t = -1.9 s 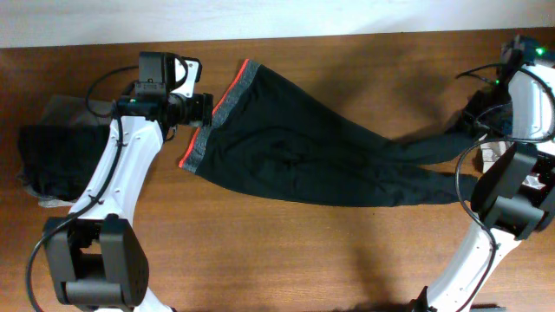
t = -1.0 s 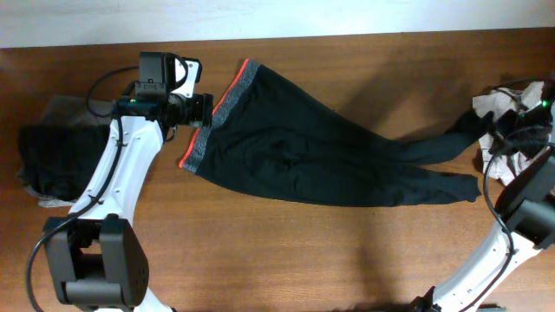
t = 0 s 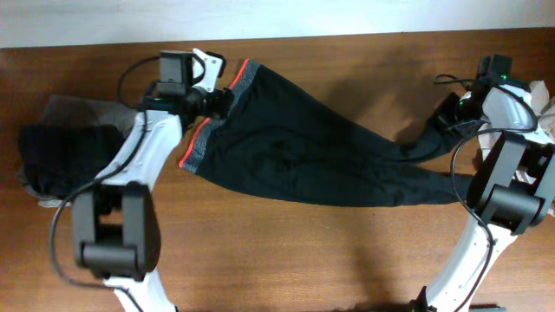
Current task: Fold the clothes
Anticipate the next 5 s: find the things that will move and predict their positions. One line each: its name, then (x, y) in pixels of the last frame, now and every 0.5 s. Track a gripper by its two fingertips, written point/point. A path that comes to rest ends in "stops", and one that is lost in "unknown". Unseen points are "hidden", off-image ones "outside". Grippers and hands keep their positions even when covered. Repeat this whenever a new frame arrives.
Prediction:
black leggings with grey and red waistband: (304, 153) (307, 152) (284, 165) (278, 164) (277, 164) (277, 165) (275, 165) (273, 164) stops
robot's left gripper: (206, 87)/(231, 95) (217, 137)/(224, 139) (185, 188)/(185, 188) (182, 169)/(182, 169) (171, 166)/(171, 166) (201, 107)/(206, 108) (199, 121)/(200, 121) (174, 125)/(174, 125) (164, 123)/(179, 121) (146, 102)/(171, 100) (109, 105)/(143, 103)
robot's right gripper: (438, 126)/(438, 127) (479, 82)/(479, 82) (492, 73)/(492, 74) (459, 76)/(462, 77) (429, 111)/(429, 111) (422, 120)/(422, 120) (423, 123)/(423, 123) (432, 132)/(432, 132) (462, 113)/(476, 120) (443, 112)/(460, 122) (443, 99)/(468, 110)

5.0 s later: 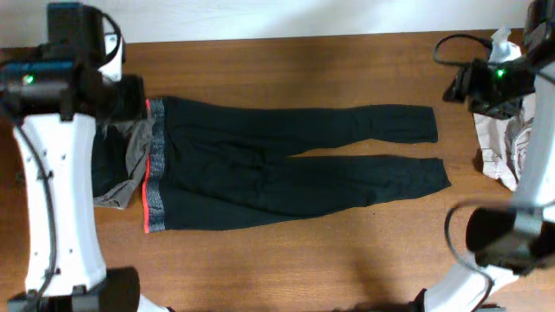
robot's left gripper: (109, 105)/(143, 103) (151, 168)/(177, 166) (174, 225)/(197, 219) (174, 225)/(197, 219) (174, 225)/(196, 219) (172, 227)/(195, 221) (167, 234)/(189, 229) (164, 234)/(186, 229) (163, 234)/(186, 229) (162, 234)/(186, 229) (159, 231)/(185, 226)
robot's right gripper: (443, 99)/(468, 110) (403, 142)/(429, 151) (397, 169)/(416, 172) (424, 154)/(427, 154) (399, 176)/(400, 176) (400, 162)/(400, 162) (432, 160)/(433, 160) (447, 147)/(448, 148) (427, 158)/(428, 159) (426, 159)/(427, 159) (443, 164)/(453, 171)

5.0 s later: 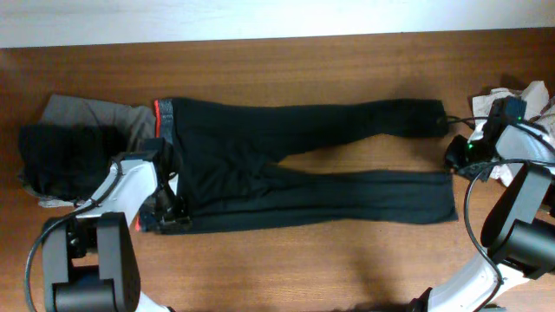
robot's left gripper: (159, 231)/(185, 226) (147, 173)/(181, 166) (176, 161)/(188, 160) (179, 172)/(186, 172) stops
robot's right gripper: (443, 164)/(453, 171) (428, 115)/(440, 121) (426, 114)/(426, 114) (442, 95)/(442, 95) (431, 88)/(449, 100) (431, 94)/(449, 106) (436, 104)/(436, 104) (446, 54)/(447, 54) (449, 77)/(467, 81) (449, 97)/(464, 102) (432, 101)/(444, 105)

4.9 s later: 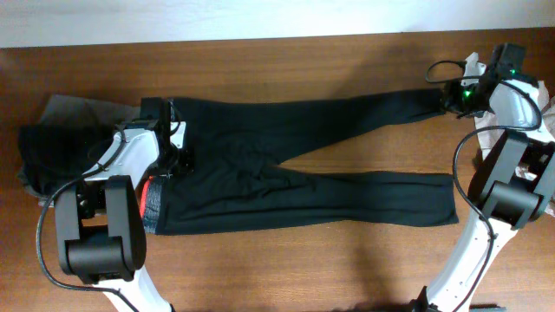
robot's left gripper: (178, 172)/(186, 171) (178, 172)/(186, 171) (178, 172)/(186, 171) (178, 172)/(186, 171) (178, 171)/(186, 171) (178, 171)/(186, 170) (178, 171)/(186, 170) (178, 171)/(186, 170) (177, 171)/(195, 169) (165, 134)/(186, 133) (135, 98)/(164, 98)
robot's right gripper: (435, 101)/(446, 105) (432, 100)/(432, 100) (435, 70)/(436, 70) (453, 89)/(473, 93) (441, 119)/(459, 123) (440, 127)/(440, 127) (445, 97)/(446, 97) (468, 127)/(473, 128) (455, 123)/(474, 130) (423, 112)/(437, 118) (446, 82)/(466, 88)

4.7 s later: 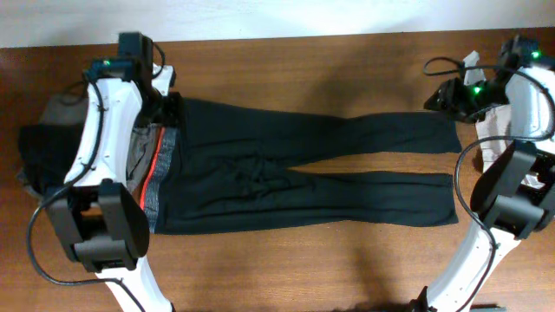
robot's left gripper: (157, 119)/(179, 119) (115, 102)/(152, 102) (141, 163)/(171, 161) (150, 215)/(184, 208) (153, 234)/(186, 218) (157, 248)/(184, 226) (154, 239)/(173, 216) (165, 222)/(170, 217) (168, 235)/(171, 230) stops
robot's right gripper: (426, 105)/(441, 112) (450, 86)/(477, 92) (409, 142)/(435, 153) (392, 186)/(419, 202) (406, 198)/(432, 224) (411, 201)/(437, 228) (411, 201)/(438, 227) (412, 201)/(438, 227) (427, 204)/(451, 234) (434, 217)/(451, 246) (444, 221)/(450, 232)

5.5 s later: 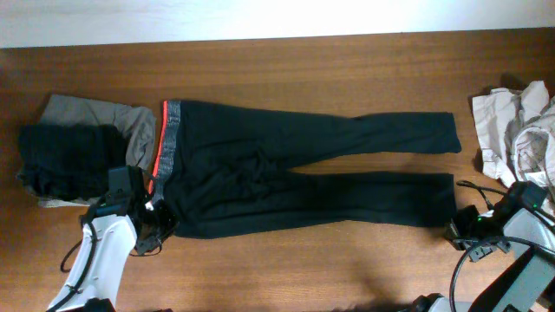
black leggings with grey and red waistband: (281, 171) (282, 168) (282, 168) (282, 169) (284, 168) (293, 168) (303, 171) (279, 172) stops
robot's left gripper: (165, 233)/(168, 230) (157, 218)/(160, 216) (157, 219)/(160, 216) (157, 219)/(160, 216) (149, 207)/(151, 206) (122, 211)/(125, 209) (117, 184)/(121, 182) (123, 163)/(128, 161) (137, 160)/(141, 158) (147, 161)/(152, 160) (168, 169)/(172, 169)
robot's right gripper: (445, 235)/(445, 236) (462, 211)/(470, 225) (447, 206)/(455, 223) (444, 214)/(444, 215) (477, 205)/(477, 206) (502, 194)/(502, 195) (501, 181)/(502, 182) (463, 145)/(463, 145) (456, 126)/(456, 126) (456, 121)/(457, 123) (448, 124)/(449, 125)

